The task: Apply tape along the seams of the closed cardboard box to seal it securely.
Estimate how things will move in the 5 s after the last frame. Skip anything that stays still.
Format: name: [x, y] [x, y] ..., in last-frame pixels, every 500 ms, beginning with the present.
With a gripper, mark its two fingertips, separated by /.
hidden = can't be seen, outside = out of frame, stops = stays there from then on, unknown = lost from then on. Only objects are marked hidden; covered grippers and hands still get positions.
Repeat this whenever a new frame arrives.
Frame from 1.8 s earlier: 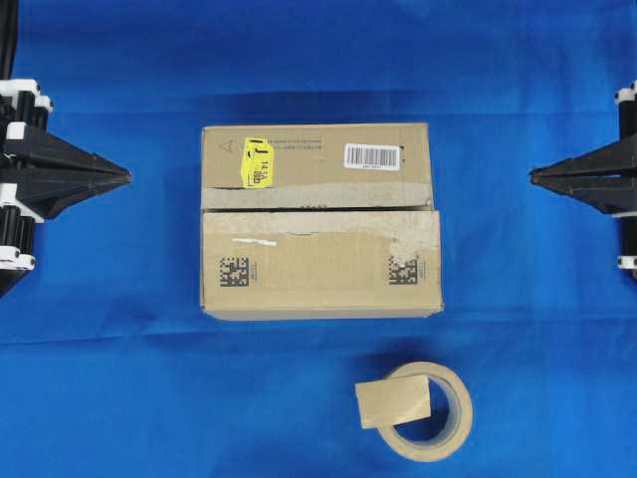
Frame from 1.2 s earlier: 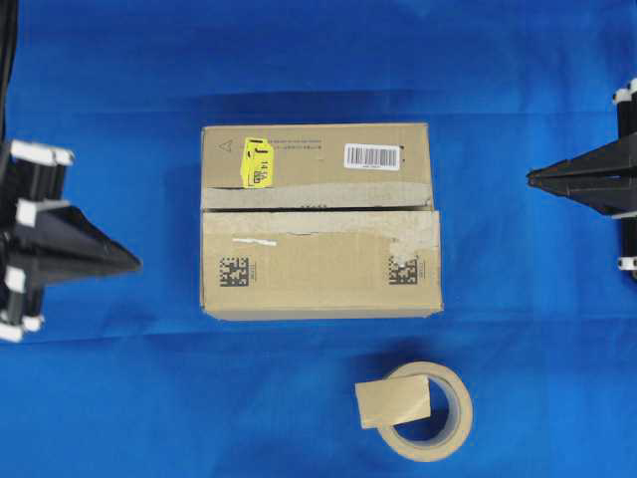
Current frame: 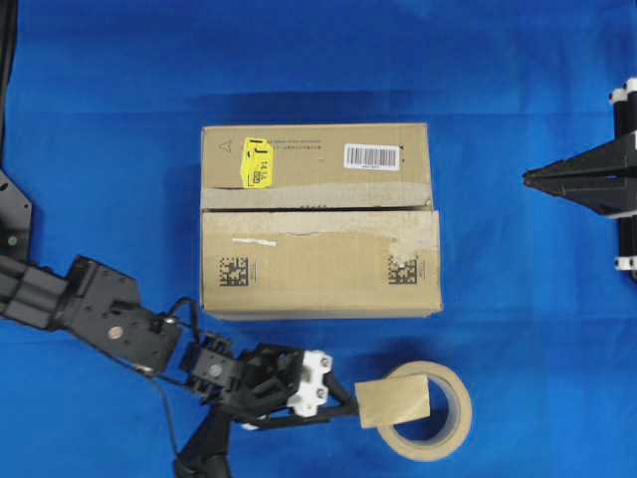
piece of tan tape: [393, 401] [393, 401] [394, 401] [386, 406] [374, 366] [369, 281] [367, 217] [347, 213] [324, 213] stops
robot's left gripper: [357, 417]/[323, 427] [386, 411]/[354, 418] [384, 412]/[363, 417] [365, 419]/[361, 419] [355, 406]/[352, 407] [373, 282]/[370, 283] [366, 203]/[363, 204] [333, 214]/[329, 216] [298, 231]/[295, 232] [292, 228]/[289, 229] [291, 229]/[287, 231]
robot's right gripper: [535, 193]/[533, 168] [533, 195]/[531, 170] [533, 195]/[531, 170] [531, 197]/[529, 172] [531, 197]/[529, 172] [533, 198]/[530, 173] [532, 199]/[530, 174] [531, 196]/[529, 171] [522, 199]/[520, 174] [508, 201]/[506, 177] [457, 228]/[454, 155]

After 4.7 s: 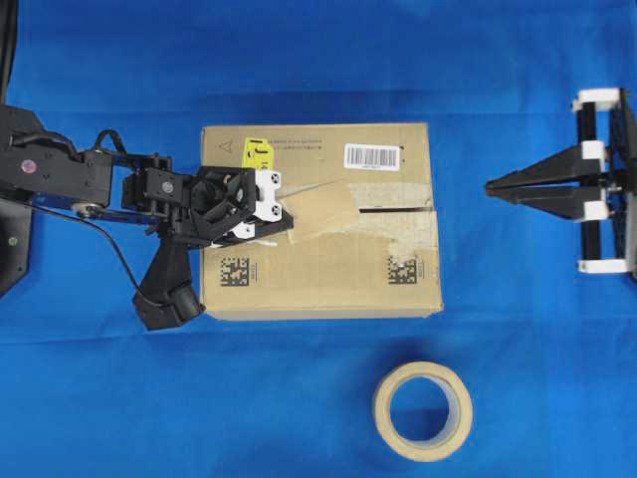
piece of tan tape: [320, 211] [320, 211] [320, 211] [320, 212] [320, 212] [317, 212] [311, 210] [303, 207] [290, 204] [275, 188] [271, 183]
cardboard box: [320, 221] [320, 221] [320, 221] [320, 221] [320, 221] [320, 221] [319, 221] [312, 219] [303, 217] stops
robot's left gripper: [291, 229]/[288, 230] [291, 229]/[288, 230] [291, 230]/[287, 231] [289, 230]/[286, 231] [289, 230]/[286, 231] [288, 229]/[277, 232] [304, 207]/[270, 217] [292, 202]/[258, 213] [280, 197]/[247, 209] [268, 183]/[237, 197] [263, 180]/[233, 195]
robot's right gripper: [493, 203]/[491, 178] [426, 222]/[425, 156] [331, 222]/[335, 159] [322, 236]/[326, 178] [326, 236]/[331, 181] [326, 237]/[332, 182] [326, 235]/[333, 181] [328, 235]/[335, 182] [329, 235]/[336, 181] [330, 235]/[337, 182] [331, 230]/[337, 175]

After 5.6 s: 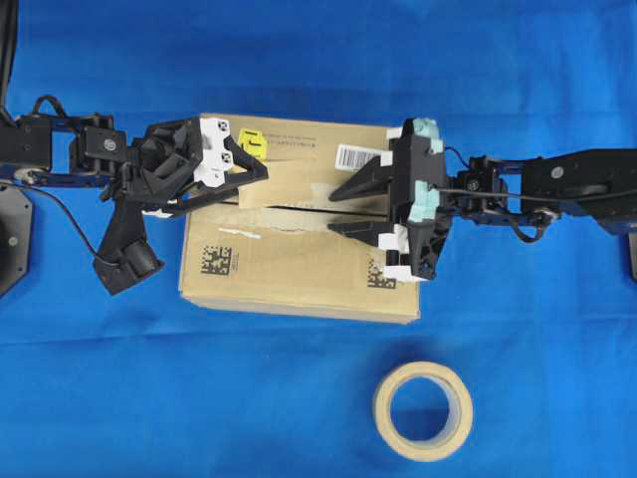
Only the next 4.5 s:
piece of tan tape: [276, 184] [271, 186] [271, 187] [278, 189] [296, 215] [248, 223] [172, 226] [113, 228] stops
robot's left gripper: [268, 176]/[240, 193] [264, 177]/[235, 195] [264, 179]/[236, 199] [278, 149]/[269, 193] [276, 143]/[273, 210] [187, 136]/[184, 196] [99, 165]/[93, 220] [89, 175]/[83, 228] stops
robot's right gripper: [329, 240]/[335, 186] [351, 251]/[357, 198] [402, 252]/[406, 199] [423, 225]/[422, 159] [446, 203]/[445, 132] [499, 203]/[497, 133] [530, 224]/[529, 161] [533, 232]/[531, 172] [536, 234]/[534, 174] [540, 235]/[539, 176]

